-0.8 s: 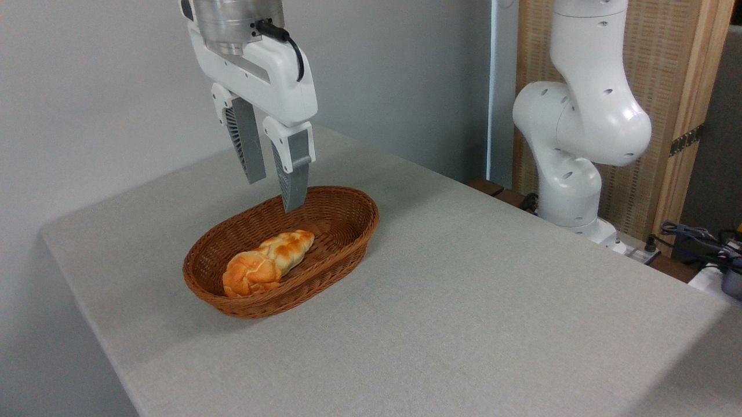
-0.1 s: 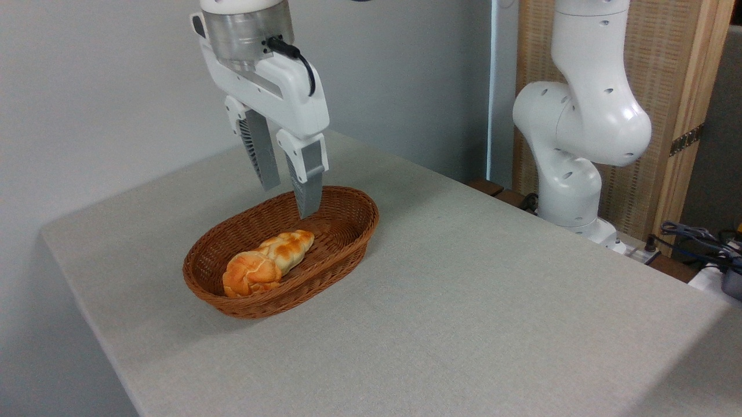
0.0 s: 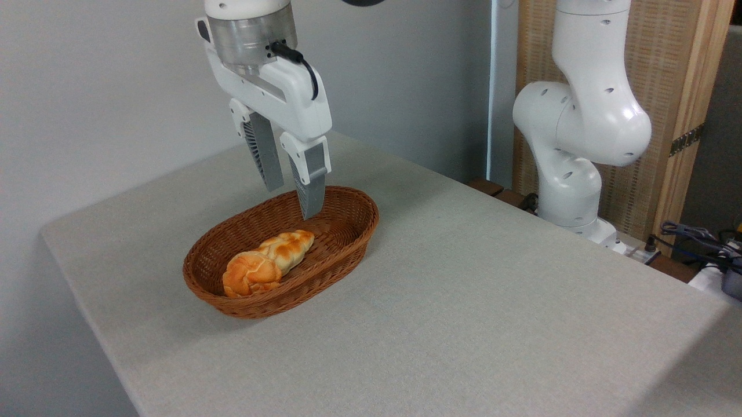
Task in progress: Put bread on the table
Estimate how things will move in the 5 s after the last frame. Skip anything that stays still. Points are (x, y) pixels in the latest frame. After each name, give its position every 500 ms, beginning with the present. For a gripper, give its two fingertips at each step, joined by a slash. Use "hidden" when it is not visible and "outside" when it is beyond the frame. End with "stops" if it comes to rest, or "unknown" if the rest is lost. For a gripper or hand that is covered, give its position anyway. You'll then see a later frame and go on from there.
long braided bread loaf: (276, 255) (276, 255) (276, 255) (276, 255) (276, 255) (277, 256) (278, 257) (279, 255) (279, 245) (273, 228) (260, 222)
robot gripper: (274, 189)/(311, 218) (274, 201)/(305, 229) (273, 209)/(298, 237) (270, 216)/(293, 243) (270, 226)/(292, 254) (273, 235)/(292, 263) (278, 243)/(292, 265) (283, 246)/(292, 259) (286, 232)/(295, 245) (282, 211)/(292, 223) (272, 203)/(281, 215)

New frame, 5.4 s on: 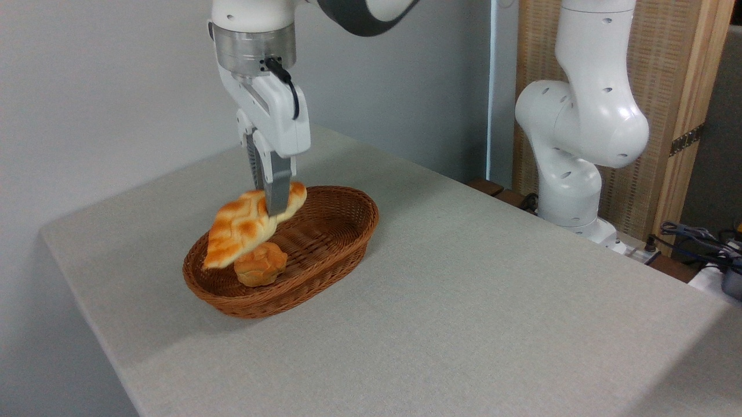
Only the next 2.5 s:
long braided bread loaf: (250, 225) (272, 297) (297, 370) (299, 370) stops
robot gripper: (265, 203)/(276, 215) (288, 274)/(300, 289) (310, 345)/(323, 360) (300, 294)/(323, 313) (290, 243)/(323, 266) (281, 192)/(322, 219)

